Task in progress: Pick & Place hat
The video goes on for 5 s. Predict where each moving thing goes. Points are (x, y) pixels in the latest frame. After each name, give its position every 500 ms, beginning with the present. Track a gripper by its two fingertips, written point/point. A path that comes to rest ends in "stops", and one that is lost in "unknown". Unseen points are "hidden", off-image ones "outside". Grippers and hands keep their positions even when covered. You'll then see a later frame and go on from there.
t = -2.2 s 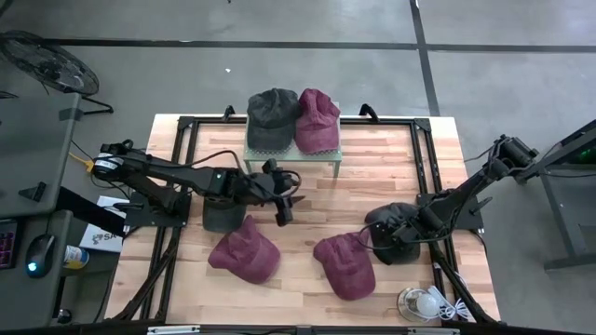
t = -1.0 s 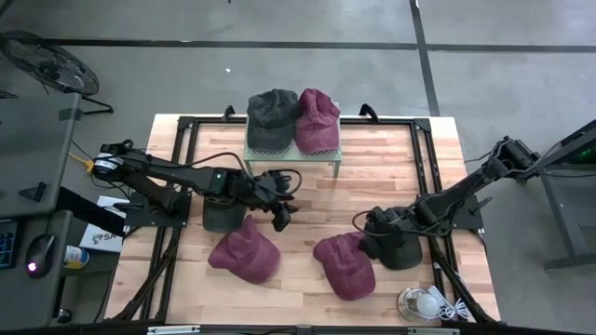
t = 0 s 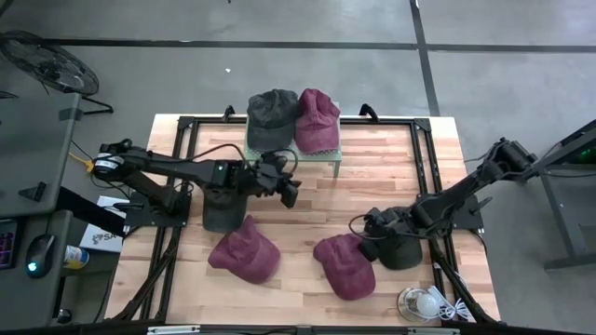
maroon baseball cap: (346, 266) (344, 269) (341, 267) (334, 247) (332, 215) (335, 199) (337, 192) (342, 188) (339, 188) (341, 154) (341, 132)
robot's left gripper: (293, 175)/(301, 182) (296, 177)/(303, 185) (298, 188)/(303, 196) (300, 193)/(304, 202) (313, 179)/(318, 186) (316, 162)/(323, 171) (317, 158)/(324, 168) (317, 155)/(324, 166) (319, 153)/(325, 168) (313, 126)/(323, 139) (319, 128)/(331, 143)
robot's right gripper: (357, 249)/(363, 242) (355, 251)/(361, 246) (356, 249)/(356, 249) (344, 230)/(344, 230) (345, 201)/(345, 201) (348, 187)/(348, 187) (351, 182)/(351, 182) (354, 179)/(354, 179) (352, 177)/(352, 177) (356, 145)/(356, 145) (360, 128)/(360, 128)

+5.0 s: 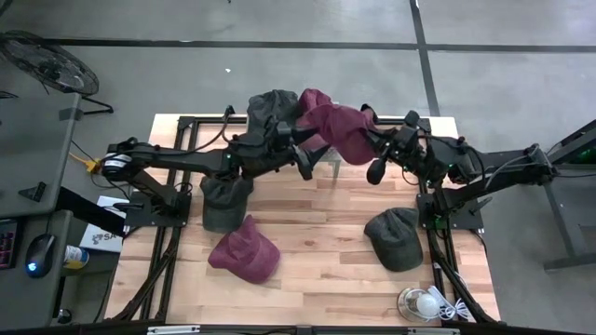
maroon baseball cap: (341, 132) (341, 150) (343, 160) (344, 159) (345, 159) (335, 162) (333, 164) (330, 155) (318, 118) (324, 112) (322, 112)
robot's left gripper: (319, 128)/(331, 143) (321, 127)/(332, 143) (325, 137)/(334, 151) (329, 143)/(331, 147) (332, 150)/(332, 150) (332, 150)/(332, 150) (332, 146)/(332, 146) (328, 138)/(328, 138) (315, 92)/(315, 92) (324, 91)/(324, 91) (323, 88)/(323, 88)
robot's right gripper: (360, 128)/(360, 128) (350, 146)/(350, 146) (347, 148)/(347, 148) (348, 147)/(348, 147) (348, 146)/(349, 145) (359, 141)/(360, 136) (364, 144)/(367, 136) (379, 139)/(383, 129) stops

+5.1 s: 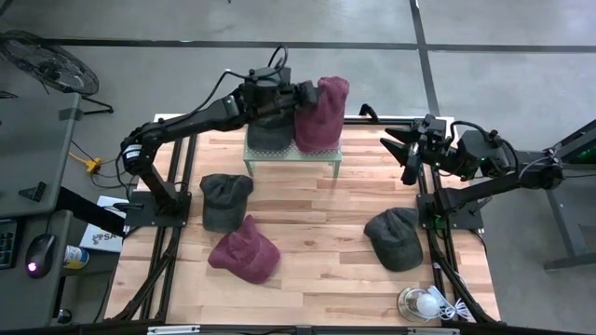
robot's left gripper: (322, 88)/(322, 88) (319, 91)/(319, 91) (321, 93)/(321, 93) (319, 91)/(319, 91) (320, 91)/(320, 91) (318, 93)/(318, 93) (315, 94)/(321, 93) (314, 81)/(320, 82) (312, 94)/(318, 99) (299, 134)/(304, 141) (273, 174)/(277, 183)
robot's right gripper: (380, 139)/(384, 130) (381, 138)/(385, 129) (381, 137)/(386, 128) (380, 140)/(385, 131) (380, 139)/(386, 131) (381, 139)/(386, 131) (381, 139)/(386, 132) (374, 152)/(379, 144) (371, 163)/(375, 156) (367, 175)/(370, 167) (367, 178)/(370, 170)

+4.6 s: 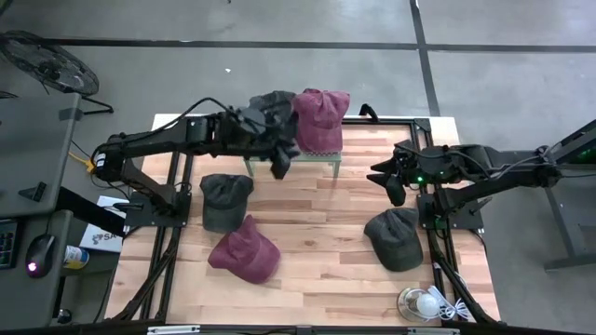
dark gray baseball cap: (395, 239) (395, 239) (395, 239) (395, 239) (395, 239) (395, 239) (395, 239) (397, 238) (393, 237) (383, 232) (374, 219)
robot's left gripper: (295, 144)/(300, 152) (265, 176)/(270, 185) (249, 183)/(255, 191) (255, 182)/(261, 190) (263, 182)/(268, 191) (265, 181)/(269, 191) (265, 174)/(269, 184) (265, 173)/(269, 183) (265, 173)/(269, 183) (265, 174)/(269, 183) (277, 175)/(281, 185)
robot's right gripper: (366, 177)/(370, 169) (367, 178)/(370, 170) (371, 180)/(375, 173) (373, 197)/(377, 190) (386, 219)/(394, 214) (393, 223)/(404, 218) (392, 232)/(404, 228) (389, 237)/(400, 235) (394, 235)/(395, 235) (384, 226)/(384, 226) (377, 214)/(377, 213)

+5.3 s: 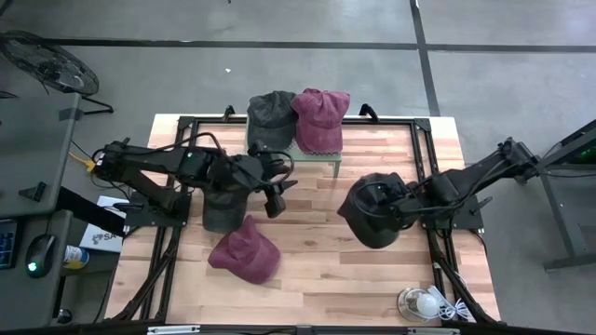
dark gray baseball cap: (372, 210) (368, 201) (360, 182) (350, 185) (339, 187) (335, 189) (332, 190) (331, 193) (332, 195) stops
robot's left gripper: (294, 170)/(297, 180) (322, 168)/(326, 177) (335, 166)/(344, 179) (339, 160)/(349, 171) (331, 157)/(343, 169) (327, 159)/(338, 173) (328, 162)/(338, 177) (325, 161)/(335, 176) (328, 169)/(336, 181) (332, 181)/(333, 182) (330, 183)/(331, 185)
robot's right gripper: (376, 207)/(376, 207) (373, 198)/(374, 198) (370, 180)/(370, 180) (352, 180)/(352, 180) (343, 183)/(343, 183) (340, 185)/(340, 185) (339, 187)/(339, 187) (339, 193)/(339, 192) (339, 193)/(340, 193) (342, 194)/(342, 193) (341, 203)/(344, 198)

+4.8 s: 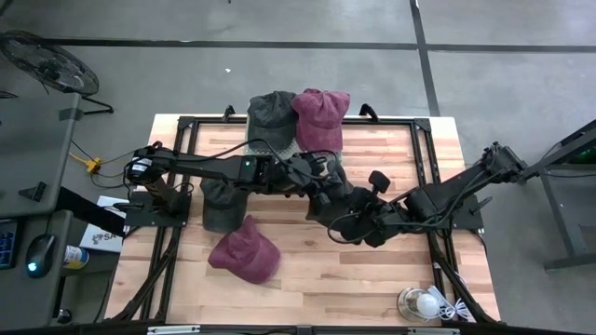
dark gray baseball cap: (334, 195) (331, 206) (327, 216) (327, 227) (328, 230) (330, 220) (327, 194) (320, 169) stops
robot's left gripper: (332, 182)/(333, 183) (326, 190)/(327, 192) (326, 209)/(326, 211) (328, 214)/(328, 216) (331, 210)/(331, 212) (333, 197)/(333, 205) (316, 167)/(321, 185) (309, 159)/(321, 175) (309, 153)/(322, 170) (311, 157)/(322, 171) (317, 164)/(317, 165)
robot's right gripper: (341, 198)/(342, 196) (349, 204)/(352, 195) (345, 212)/(345, 196) (343, 215)/(341, 199) (339, 217)/(337, 207) (338, 208)/(338, 208) (336, 189)/(336, 188) (334, 165)/(334, 165) (331, 166)/(331, 166) stops

